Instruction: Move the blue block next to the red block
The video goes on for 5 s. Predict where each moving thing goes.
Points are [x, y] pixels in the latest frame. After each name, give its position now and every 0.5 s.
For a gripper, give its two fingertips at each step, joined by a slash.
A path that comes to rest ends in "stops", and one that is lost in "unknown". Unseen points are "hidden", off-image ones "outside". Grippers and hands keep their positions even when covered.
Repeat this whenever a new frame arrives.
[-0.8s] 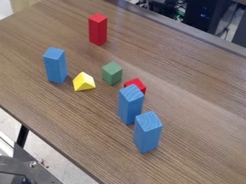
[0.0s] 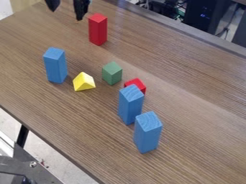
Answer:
blue rectangular block: [55, 65] [55, 65] [55, 65] [56, 63] [58, 52] [64, 36] [87, 0] [107, 7] [113, 16] [113, 24] [114, 27]
robot gripper: [53, 11]/[79, 20] [47, 26]/[73, 35] [40, 40]/[67, 49] [36, 51]/[63, 59] [41, 44]/[62, 51] [44, 38]/[61, 44] outside [96, 0]/[109, 5] [98, 8]/[111, 14] [99, 16]/[112, 23] [101, 19]/[113, 27]

